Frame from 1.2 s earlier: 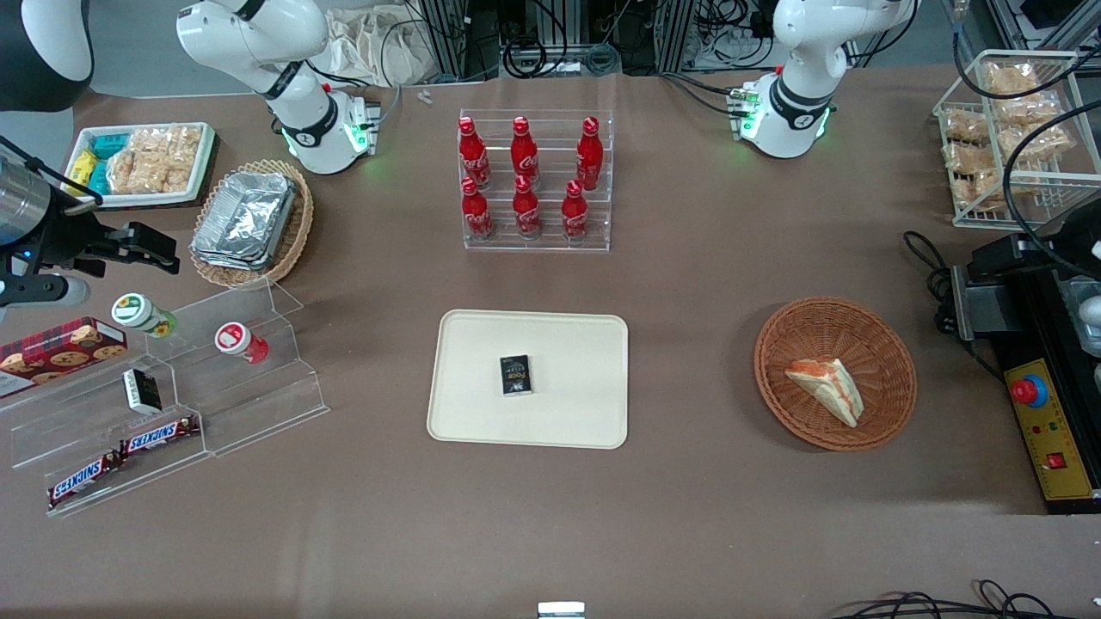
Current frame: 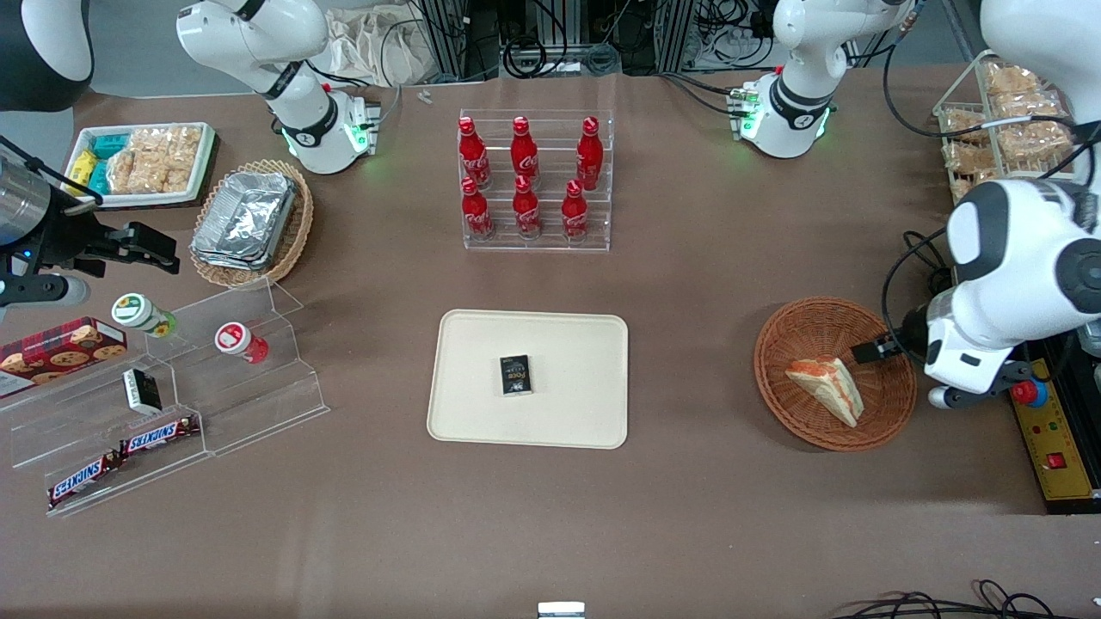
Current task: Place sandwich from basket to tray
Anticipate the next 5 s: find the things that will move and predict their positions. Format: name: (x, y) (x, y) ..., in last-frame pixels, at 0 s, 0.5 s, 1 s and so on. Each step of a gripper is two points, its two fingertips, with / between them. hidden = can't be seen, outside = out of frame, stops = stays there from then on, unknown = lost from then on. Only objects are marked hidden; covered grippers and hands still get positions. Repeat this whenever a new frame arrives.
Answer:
wrapped triangular sandwich: (828, 389) (828, 389) (828, 389) (828, 389) (828, 387) (843, 343) (811, 331) (672, 348) (613, 363) (604, 377) (604, 377)
gripper: (858, 363)/(904, 342) (840, 384)/(873, 354) (826, 388)/(858, 358) (818, 391)/(845, 363) (828, 386)/(838, 376) (860, 331)/(866, 325) (810, 324)/(818, 319) (661, 325)/(670, 325) (608, 343)/(616, 343) (599, 361)/(606, 362) (591, 365)/(625, 365)

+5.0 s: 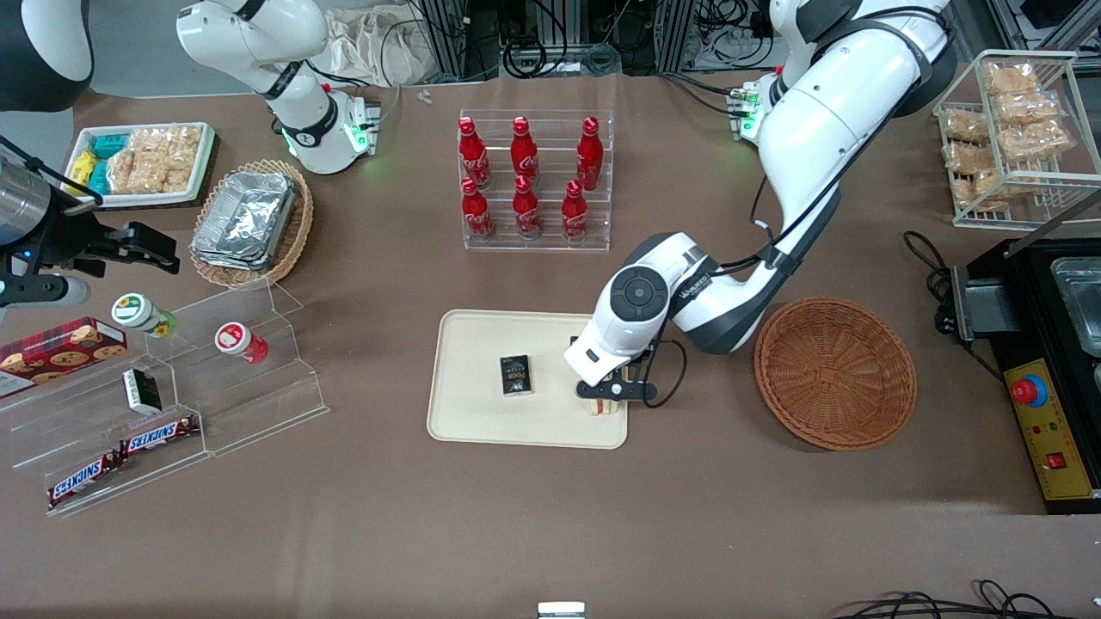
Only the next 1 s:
gripper: (590, 364)/(621, 365) (644, 364)/(697, 358) (784, 322)/(848, 305)

